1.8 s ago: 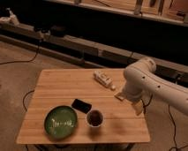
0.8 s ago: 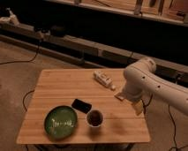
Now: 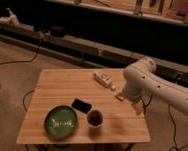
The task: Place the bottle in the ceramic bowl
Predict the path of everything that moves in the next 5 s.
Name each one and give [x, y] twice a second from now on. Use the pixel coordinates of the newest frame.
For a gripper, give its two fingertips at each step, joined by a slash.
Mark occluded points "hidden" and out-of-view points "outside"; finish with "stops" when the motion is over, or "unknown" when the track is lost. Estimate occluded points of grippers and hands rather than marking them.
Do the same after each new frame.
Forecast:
robot's right gripper: [137, 115]/[119, 99] [137, 115]/[119, 99] [136, 107]/[121, 89] [139, 94]/[132, 73] [139, 93]/[132, 72] [136, 91]/[131, 70] [129, 85]/[133, 66] [120, 85]/[126, 69] [117, 85]/[122, 71] [112, 84]/[117, 71] [108, 83]/[112, 71]

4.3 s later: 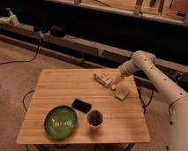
small white bottle: [104, 80] [104, 80] [104, 80] [104, 80] [100, 81] [87, 78] [73, 75] [66, 78] [63, 87] [60, 93] [54, 94]
robot's right gripper: [114, 84]/[119, 71] [109, 83]/[114, 70] [105, 85]/[109, 73] [102, 88]/[107, 76] [102, 87]/[104, 80] [97, 79]/[97, 78] [81, 70]/[80, 69] [73, 80]/[72, 78] [71, 85]/[70, 83] [68, 92]/[66, 91] [62, 92]/[60, 91]

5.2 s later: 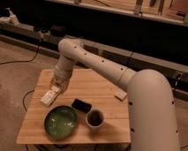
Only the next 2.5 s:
small white bottle: [51, 95] [52, 103] [54, 108] [57, 112] [59, 116] [62, 120]
robot's right gripper: [60, 93]/[58, 92] [60, 98]/[58, 97] [64, 102]/[61, 101] [70, 106]/[54, 103] [74, 107]/[53, 104] [74, 108]/[53, 105]

